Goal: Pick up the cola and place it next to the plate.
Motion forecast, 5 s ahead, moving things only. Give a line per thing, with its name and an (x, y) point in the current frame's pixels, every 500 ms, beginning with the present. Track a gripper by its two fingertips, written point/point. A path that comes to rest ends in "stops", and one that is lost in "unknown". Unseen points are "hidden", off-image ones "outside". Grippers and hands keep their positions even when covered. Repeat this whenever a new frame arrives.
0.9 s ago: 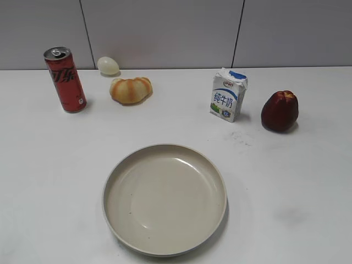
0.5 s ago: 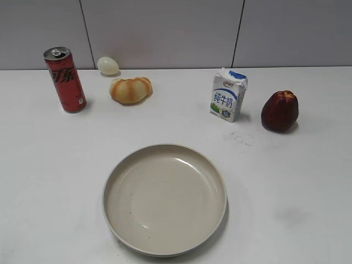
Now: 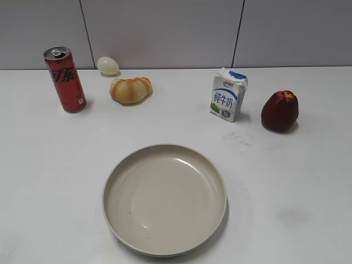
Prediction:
red cola can: (65, 80) (65, 80) (65, 80) (65, 80) (65, 80) (65, 80) (65, 80) (61, 81) (44, 72) (61, 125) (74, 166)
black robot gripper: outside outside outside outside outside (72, 54)/(39, 48) (74, 63)/(45, 57) (71, 66)/(44, 61) (57, 55)/(21, 48) (75, 110)/(39, 104) (88, 153)/(53, 146)

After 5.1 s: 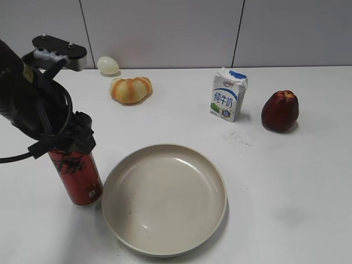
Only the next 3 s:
black robot gripper: (88, 153)/(53, 146) (77, 131)/(33, 122) (46, 76)/(2, 65) outside outside outside outside

